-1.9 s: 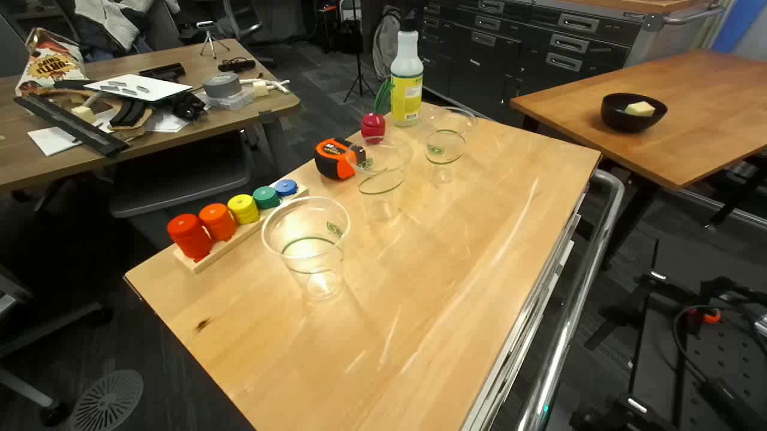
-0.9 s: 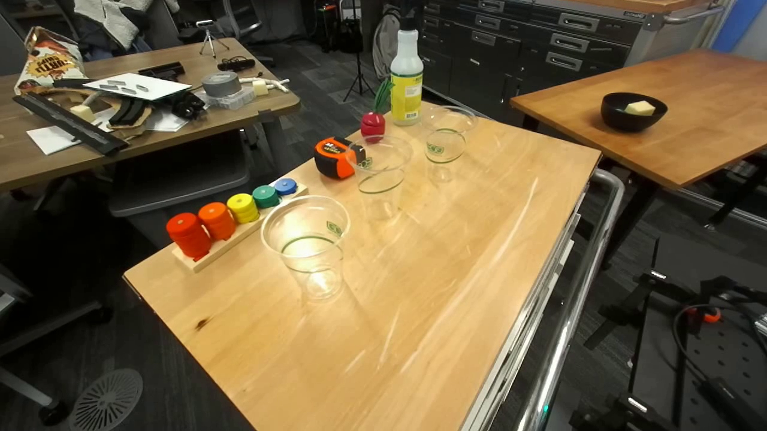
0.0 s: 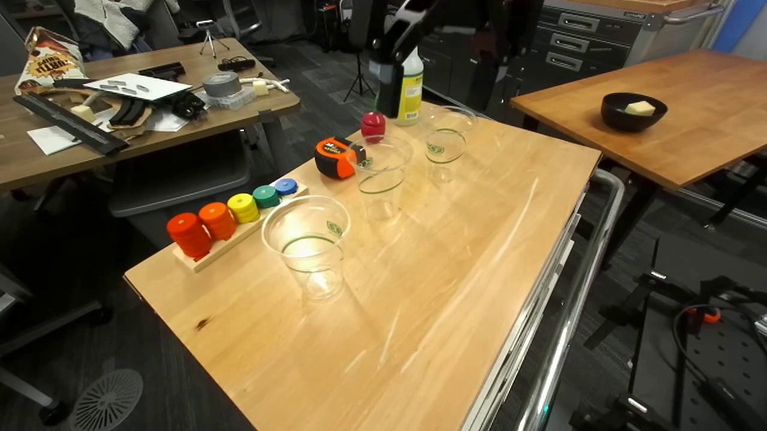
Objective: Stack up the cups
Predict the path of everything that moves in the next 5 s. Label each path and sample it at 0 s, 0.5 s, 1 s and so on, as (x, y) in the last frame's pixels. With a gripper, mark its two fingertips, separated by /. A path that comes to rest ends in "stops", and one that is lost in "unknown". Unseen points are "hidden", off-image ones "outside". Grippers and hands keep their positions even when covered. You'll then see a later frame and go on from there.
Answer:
clear plastic cup with green stripe: (312, 248) (312, 248) (312, 248) (312, 248) (312, 246) (317, 236) (305, 180) (309, 122) (346, 107) (381, 95) (381, 112)
gripper: (471, 114)/(392, 121) (436, 176)/(354, 192) (406, 206)/(328, 225) (383, 209)/(313, 227) (364, 213)/(331, 221) (347, 214)/(341, 216) (340, 183)/(335, 183) (345, 31)/(340, 29) (396, 17)/(391, 15) (417, 70)/(413, 69) (416, 90)/(412, 89)

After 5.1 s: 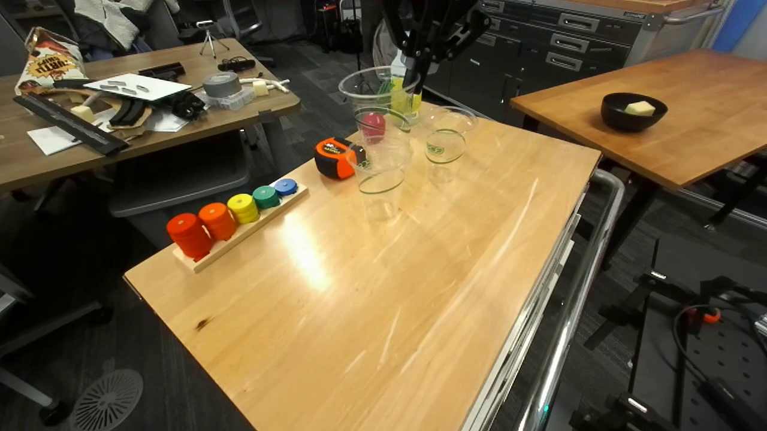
clear plastic cup with green stripe: (381, 116) (388, 142) (395, 168) (399, 186) stops
clear plastic cup with green stripe: (381, 177) (388, 183) (395, 188) stops
clear plastic cup with green stripe: (446, 144) (446, 144) (446, 144) (446, 144) (446, 144) (446, 144) (446, 144) (443, 142) (437, 138) (431, 134) (410, 73)
gripper: (413, 95)/(409, 94) (414, 133)/(410, 133) (422, 151)/(416, 151) (440, 132)/(399, 133) (480, 92)/(425, 95) (510, 85)/(455, 88) (508, 103)/(454, 106) (503, 123)/(455, 127) (469, 138)/(452, 139) (451, 132)/(449, 132) (437, 72)/(435, 72)

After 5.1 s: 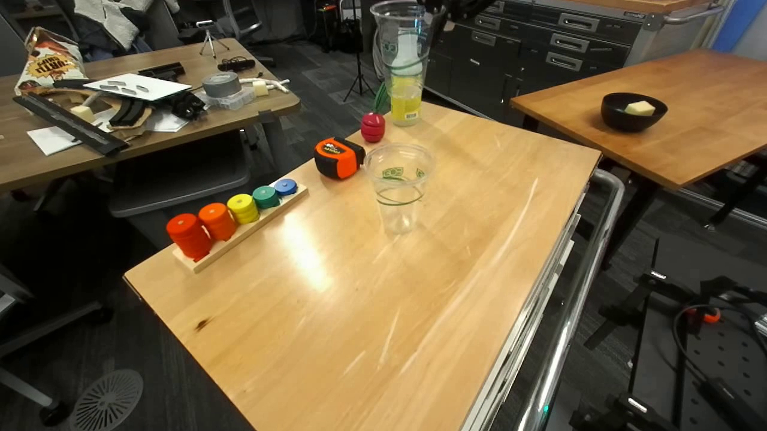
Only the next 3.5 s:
clear plastic cup with green stripe: (403, 53) (394, 37) (400, 66) (407, 99) (407, 127) (400, 150) (405, 180) (402, 181)
gripper: (431, 49)/(429, 48) (426, 27)/(423, 26) (438, 77)/(436, 76) (441, 99)/(438, 99) (437, 123)/(434, 122) (426, 140)/(424, 139) (437, 141)/(399, 135) (476, 89)/(410, 82)

